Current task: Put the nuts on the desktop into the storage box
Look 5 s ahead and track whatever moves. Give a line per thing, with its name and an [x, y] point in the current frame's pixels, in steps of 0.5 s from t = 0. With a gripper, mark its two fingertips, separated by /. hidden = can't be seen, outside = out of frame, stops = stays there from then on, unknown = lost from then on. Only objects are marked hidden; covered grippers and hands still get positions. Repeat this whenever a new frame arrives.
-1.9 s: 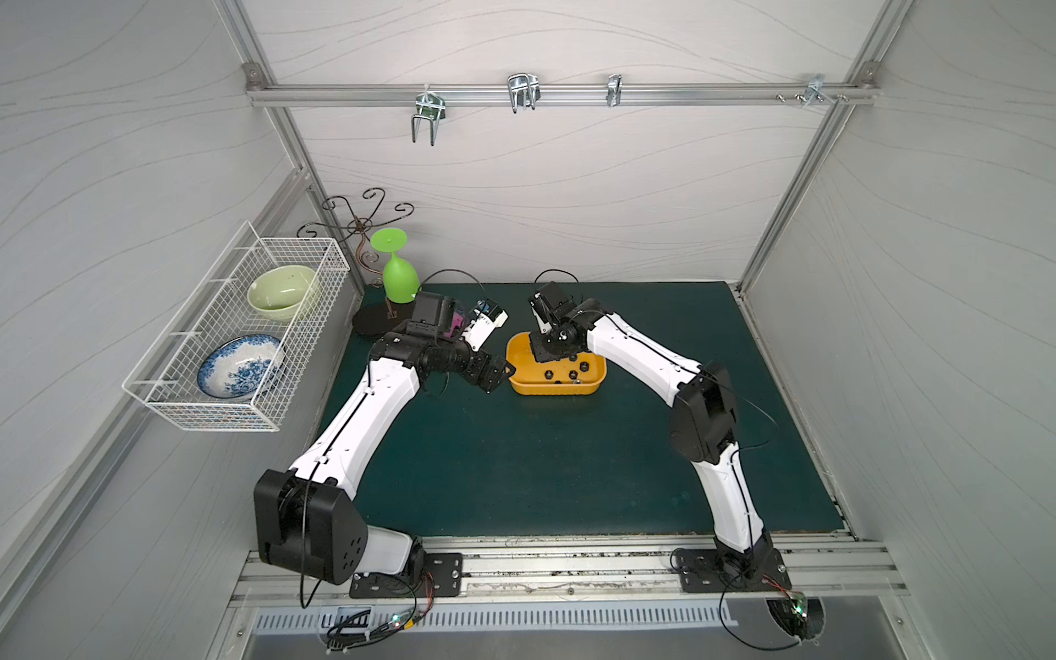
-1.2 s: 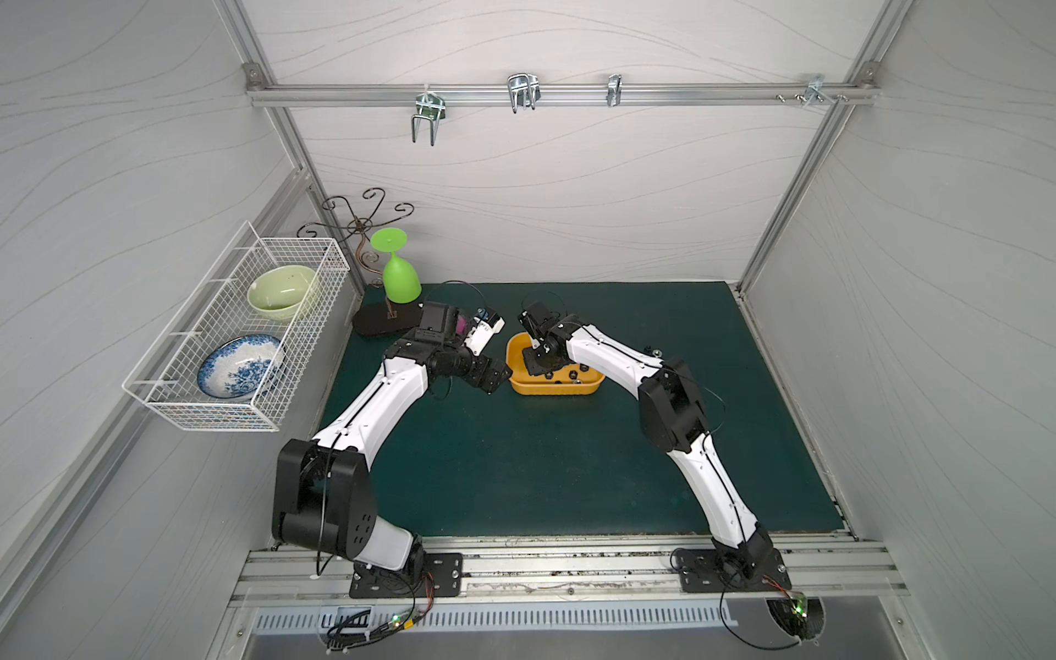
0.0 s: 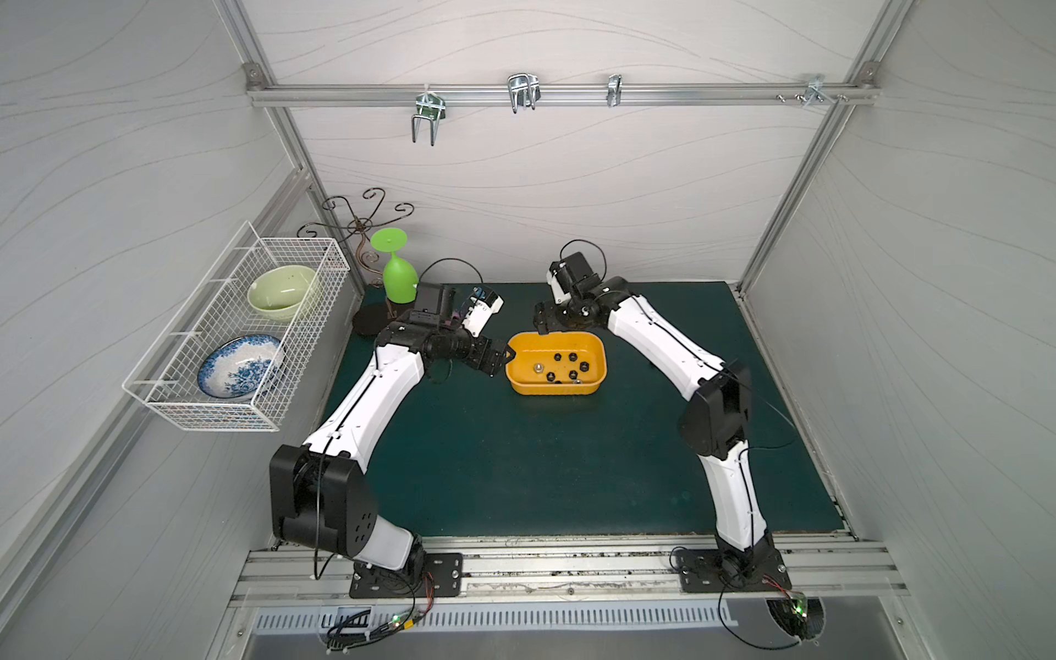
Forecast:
robot's left gripper: [484, 337]/[513, 355] [526, 317]/[555, 341] [581, 330]/[605, 360] [586, 340]/[610, 365] [586, 341]/[611, 365] [585, 342]/[609, 367] [584, 342]/[608, 368] [583, 343]/[606, 370] [585, 325]/[608, 356] [579, 318]/[600, 353] [538, 320]/[561, 353]
robot's right gripper: [536, 324]/[564, 318] [601, 308]/[633, 307] [651, 327]/[684, 330] [642, 334]/[668, 334] [639, 343]/[659, 341] [641, 349]/[655, 347] [645, 348]/[652, 348] [646, 348]/[653, 347] [637, 329]/[645, 328] [610, 322]/[619, 320] [589, 320]/[598, 318]

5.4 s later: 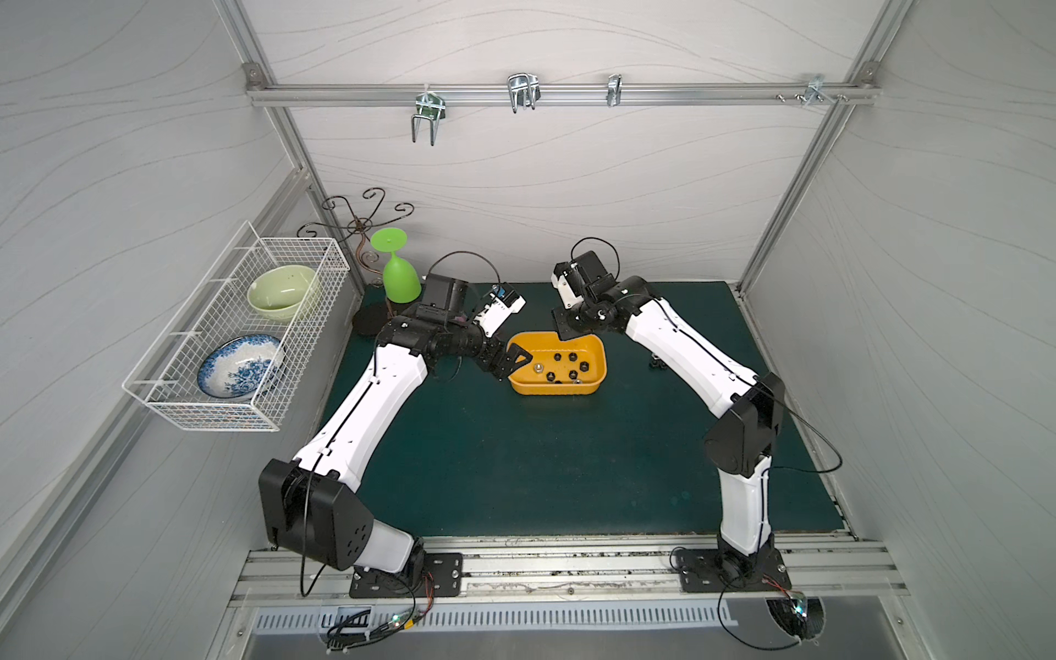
robot's left gripper: [506, 331]/[530, 358] [487, 346]/[513, 368] [482, 355]/[509, 375] [482, 363]/[508, 383] [483, 360]/[509, 380] [519, 327]/[543, 352] [567, 325]/[588, 354] [591, 347]/[610, 377] [591, 355]/[611, 382] stops
robot's right gripper: [556, 328]/[564, 325] [538, 341]/[545, 338] [533, 366]/[539, 362] [529, 369]/[541, 363] [529, 361]/[545, 354] [569, 316]/[588, 312] [626, 329]/[651, 328] [644, 341]/[674, 343] [642, 353]/[676, 355] [645, 359]/[673, 359] [654, 358]/[665, 358]

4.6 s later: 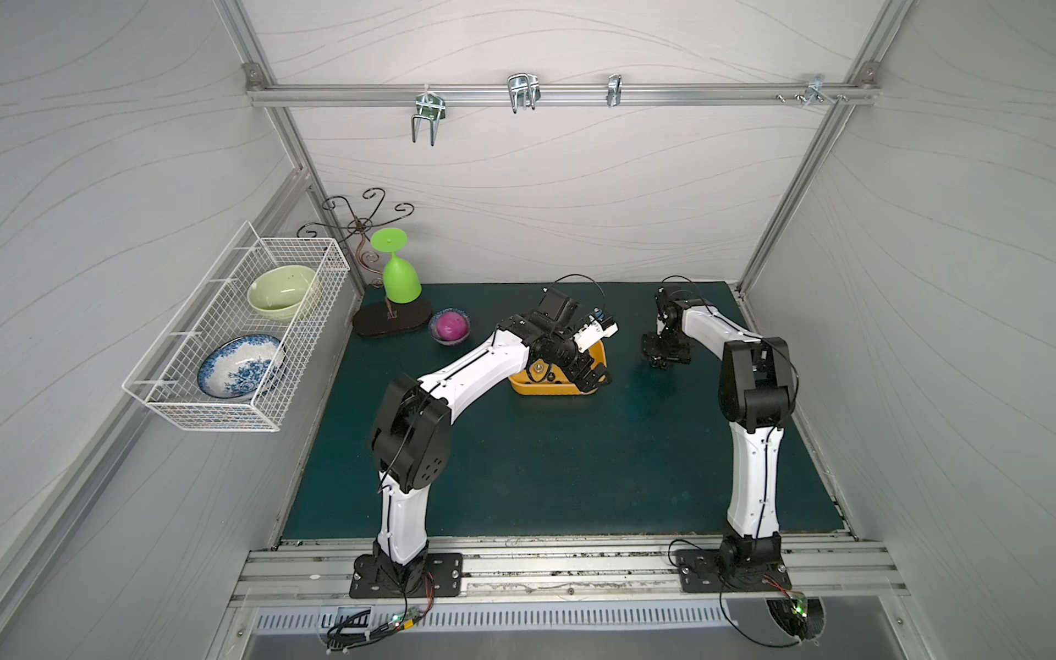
silver nut: [655, 355] hidden hidden hidden hidden [635, 370] [635, 371] hidden hidden hidden hidden
robot's left gripper: [590, 354]/[610, 382] [588, 357]/[607, 385] [587, 357]/[607, 385] [587, 356]/[606, 386] [579, 361]/[596, 394] [576, 364]/[593, 397] [577, 362]/[594, 394] [577, 362]/[594, 394] [567, 351]/[587, 385] [542, 324]/[568, 352] [512, 321]/[537, 348]
robot's right gripper: [646, 360]/[673, 360] [655, 358]/[665, 358] [656, 357]/[665, 357] [656, 339]/[667, 339] [631, 383]/[643, 381] [622, 366]/[646, 364] [624, 373]/[644, 372] [631, 371]/[640, 371] [629, 358]/[639, 358] [609, 344]/[619, 343] [567, 338]/[577, 337]

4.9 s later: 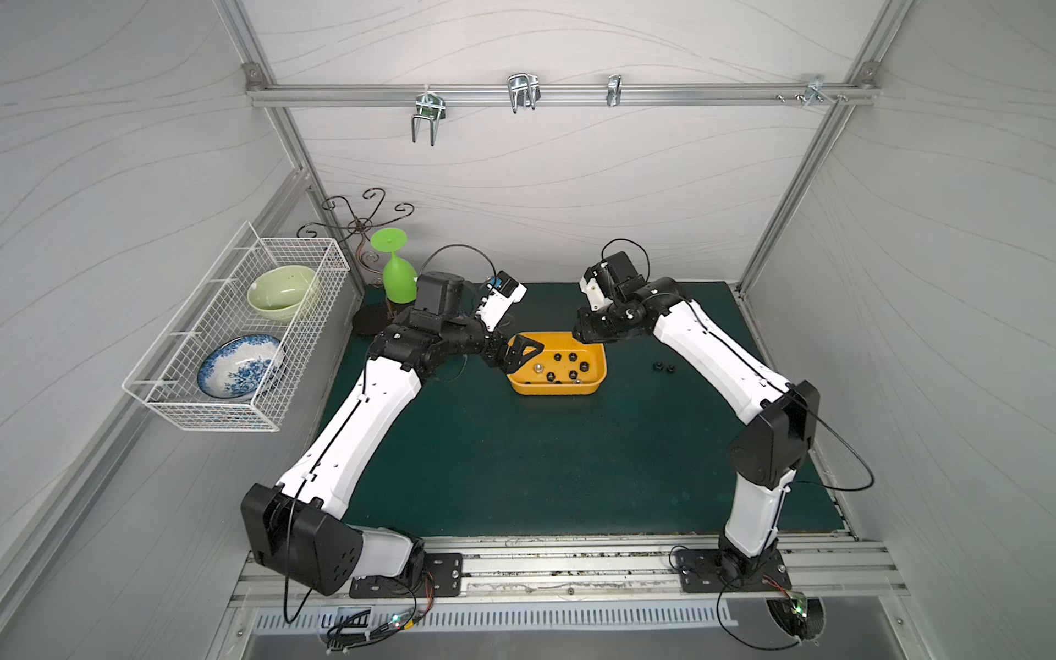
robot's left gripper: [516, 320]/[541, 347] [503, 325]/[525, 352] [496, 342]/[520, 365] [491, 348]/[516, 371] [491, 346]/[516, 371] [494, 349]/[517, 374] [511, 343]/[531, 370] [562, 342]/[579, 367] [604, 369]/[619, 399] [604, 380]/[620, 408] [603, 381]/[618, 410]
robot's right gripper: [574, 336]/[583, 334] [553, 343]/[562, 342] [544, 349]/[552, 347] [539, 355]/[548, 352] [537, 357]/[548, 353] [533, 355]/[556, 346] [571, 333]/[610, 326] [631, 357]/[673, 356] [653, 368]/[691, 374] [664, 367]/[692, 375] [666, 360]/[685, 368]

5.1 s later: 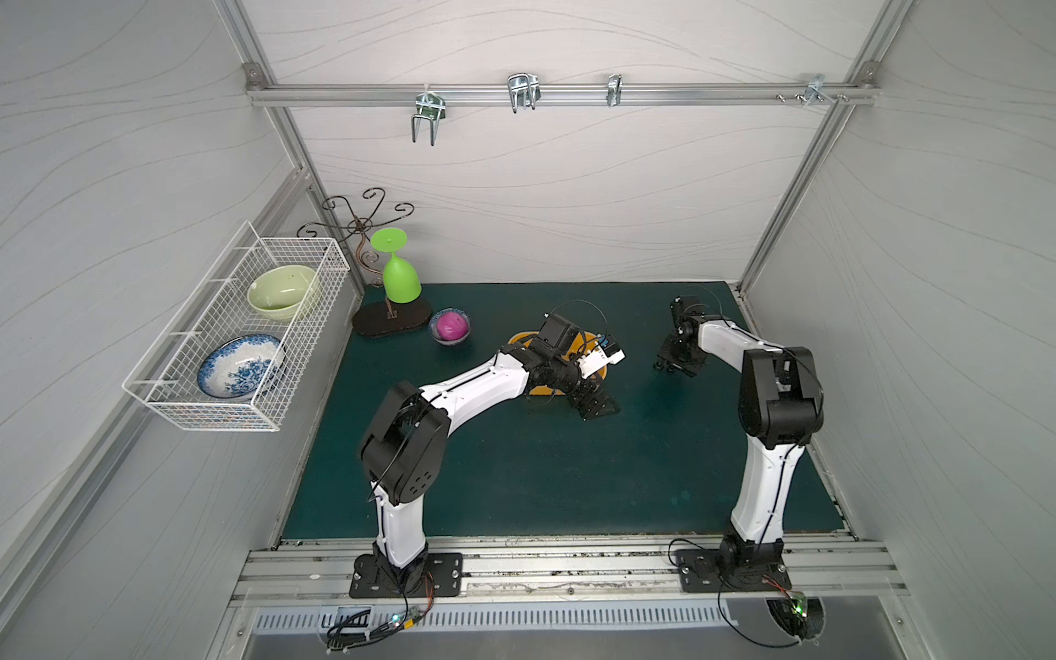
robot's left gripper: [603, 381]/[618, 411] [601, 382]/[615, 413] [601, 382]/[614, 414] [595, 369]/[610, 401] [567, 335]/[584, 366] [533, 328]/[551, 357] [495, 316]/[518, 341] [482, 319]/[510, 339] [473, 331]/[503, 346] stops
robot's right gripper: [666, 361]/[684, 369] [667, 366]/[681, 371] [667, 369]/[675, 371] [668, 365]/[676, 367] [651, 355]/[659, 356] [613, 345]/[621, 344] [557, 330]/[564, 328] [543, 345]/[551, 343] [526, 354]/[533, 352] stops

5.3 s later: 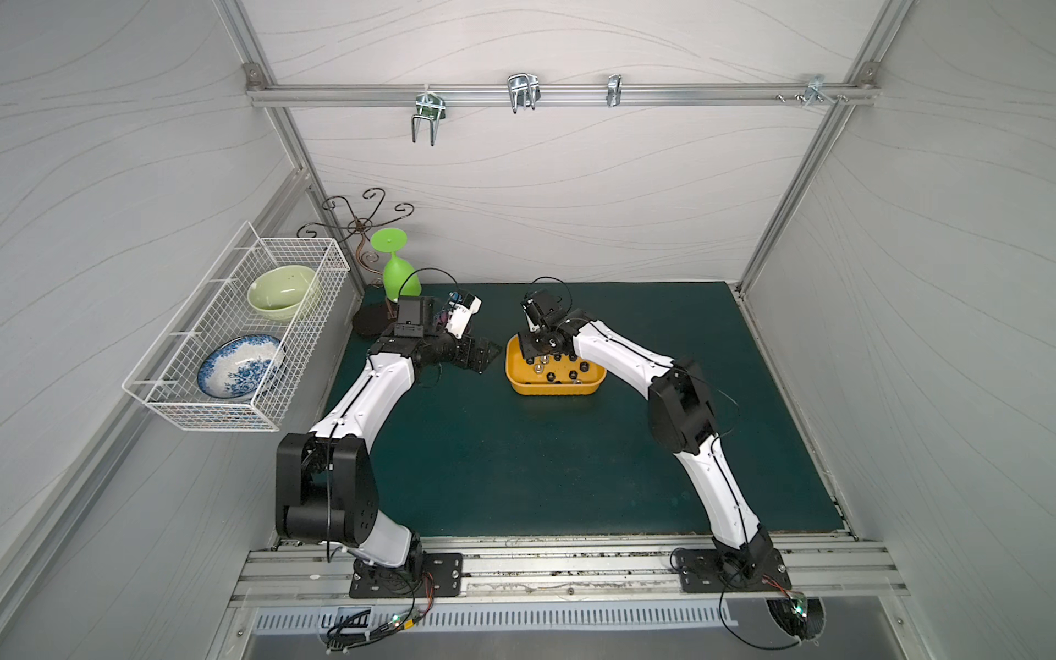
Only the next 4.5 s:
robot's left gripper: [472, 337]/[500, 350] [481, 321]/[508, 332] [544, 317]/[566, 339] [582, 347]/[600, 372] [589, 358]/[608, 383] [589, 355]/[610, 385] [591, 355]/[611, 385] [591, 354]/[611, 385] [590, 355]/[611, 386] [585, 334]/[605, 371]
robot's right gripper: [521, 347]/[538, 341] [558, 314]/[578, 312] [622, 324]/[650, 328] [649, 336]/[687, 346] [647, 355]/[682, 361] [646, 363]/[672, 366] [651, 365]/[669, 367] [656, 367]/[664, 367] [657, 367]/[665, 368] [650, 340]/[659, 341]

